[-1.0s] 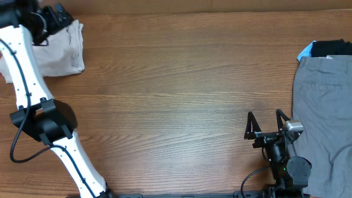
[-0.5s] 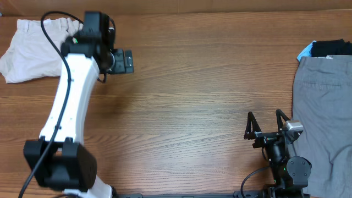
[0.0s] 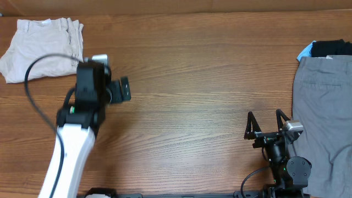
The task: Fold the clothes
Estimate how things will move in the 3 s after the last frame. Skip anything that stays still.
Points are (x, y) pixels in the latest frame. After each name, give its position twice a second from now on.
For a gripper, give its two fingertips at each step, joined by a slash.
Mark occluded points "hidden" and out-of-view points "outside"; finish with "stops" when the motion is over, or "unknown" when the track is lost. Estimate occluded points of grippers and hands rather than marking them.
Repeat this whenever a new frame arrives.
robot's left gripper: (94, 86)/(123, 83) (88, 107)/(117, 102) (87, 120)/(115, 115) stops

